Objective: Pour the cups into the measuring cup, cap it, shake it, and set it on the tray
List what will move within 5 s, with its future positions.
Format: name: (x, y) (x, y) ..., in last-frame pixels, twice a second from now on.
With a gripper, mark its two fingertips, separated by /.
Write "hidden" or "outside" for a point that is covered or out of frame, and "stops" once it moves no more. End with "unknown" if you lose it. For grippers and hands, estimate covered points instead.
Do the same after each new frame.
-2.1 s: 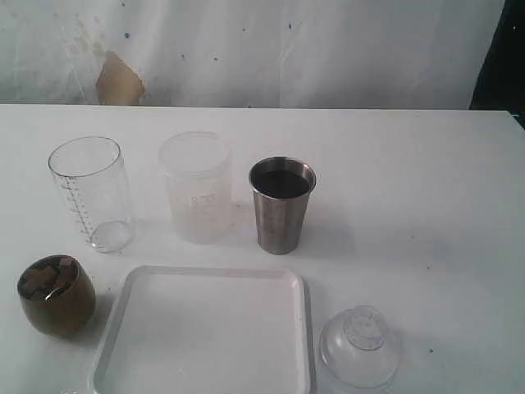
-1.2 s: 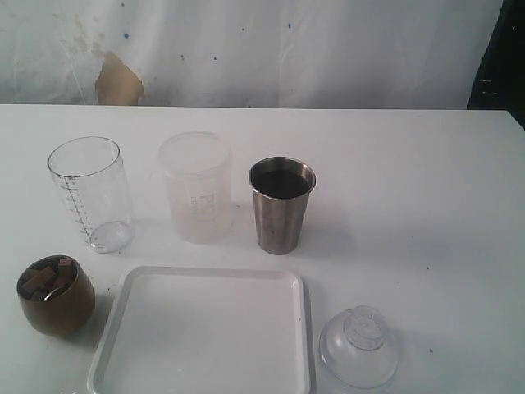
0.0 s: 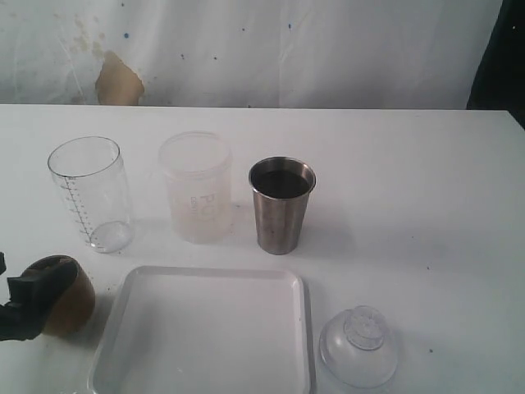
brown wooden cup: (56, 296) (56, 296) (48, 285) (34, 266) (20, 247) hidden hidden (4, 117) (7, 108) (11, 91) (21, 85)
brown and gold pieces: (50, 281) (50, 281) (41, 270) (25, 252) (10, 234) hidden hidden (5, 102) (12, 97) (75, 174) (112, 228)
robot's left gripper: (7, 259)/(72, 269) (24, 274)/(85, 286) (32, 284)/(91, 294) (42, 286)/(98, 294) (41, 279)/(92, 286) outside/(28, 172) outside outside/(20, 145) outside/(27, 138) (1, 49)/(24, 115) (24, 40)/(25, 106)

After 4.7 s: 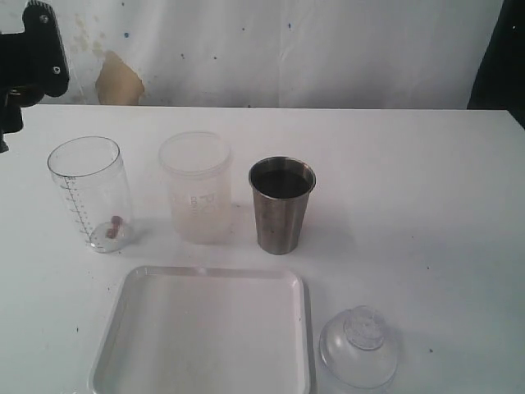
brown wooden cup: (12, 84) (27, 86) (42, 87) (48, 85) (44, 82) (27, 72) (1, 74) (4, 189) (17, 257) (32, 268) (47, 279)
robot's left gripper: outside/(15, 105) (30, 50)/(25, 113) (28, 50)/(23, 113) (39, 36)/(19, 97) (45, 25)/(18, 85) (28, 41)/(3, 101) outside/(7, 69) outside/(23, 165) (33, 263)/(78, 274) (24, 265)/(85, 271) (14, 247)/(77, 246)

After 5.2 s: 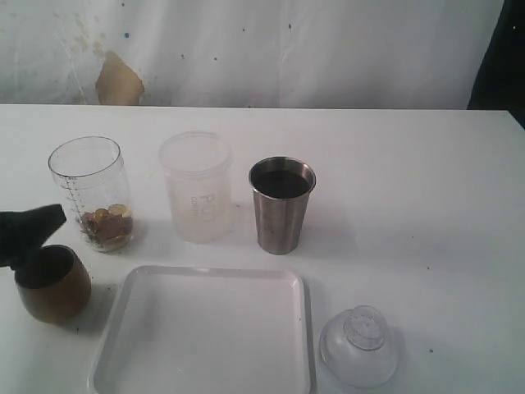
robot's left gripper: outside/(61, 212) outside outside outside outside outside outside outside stops
robot's right gripper: outside outside outside outside outside outside outside outside outside outside (431, 107)/(439, 105)

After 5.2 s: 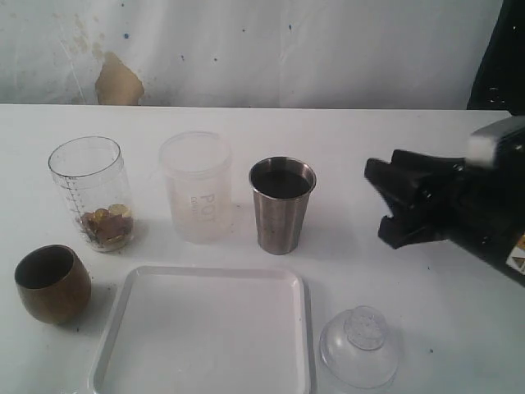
stainless steel cup: (281, 204) (281, 204) (281, 204) (281, 204) (280, 203) (280, 201) (282, 195) (271, 120) (209, 107) (160, 116) (152, 117)
robot's right gripper: (368, 166)/(392, 158) (315, 222)/(363, 194) (279, 222)/(325, 195) (267, 208)/(311, 184) (247, 201)/(290, 174) (251, 207)/(295, 183) (251, 193)/(287, 175) (252, 110)/(298, 93) (165, 101)/(215, 79) (118, 123)/(164, 86) (120, 126)/(159, 82)

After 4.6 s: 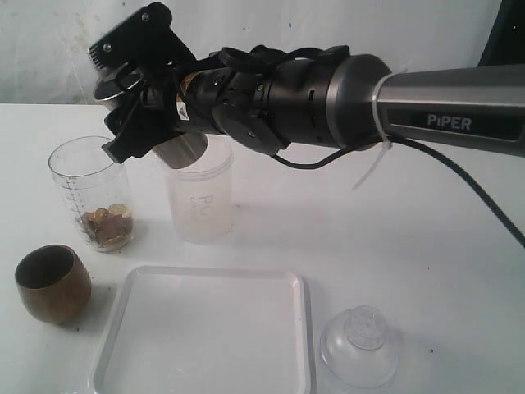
stainless steel cup: (153, 117) (152, 117) (152, 115) (152, 112) (152, 109) (150, 91) (152, 79) (153, 87) (233, 79) (279, 105) (290, 155)
robot's right gripper: (116, 122)/(161, 84) (119, 128)/(157, 82) (121, 127)/(157, 80) (126, 131)/(156, 81) (127, 129)/(152, 76) (136, 116)/(151, 57) (137, 103)/(149, 43) (121, 93)/(160, 47) (195, 28)/(252, 19) (241, 100)/(287, 86) (254, 157)/(296, 143)

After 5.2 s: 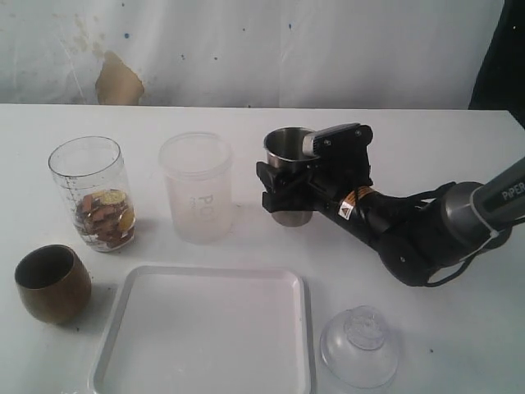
stainless steel cup: (292, 176) (295, 184) (298, 190) (302, 194) stops
robot's right gripper: (260, 168)/(302, 156) (263, 177)/(305, 163) (266, 188)/(307, 173) (270, 202)/(321, 188) (304, 228)/(364, 213) (355, 280)/(404, 266) (343, 316)/(392, 291) (343, 333)/(384, 311) (348, 336)/(386, 315) (348, 339)/(385, 318) (352, 338)/(383, 320)

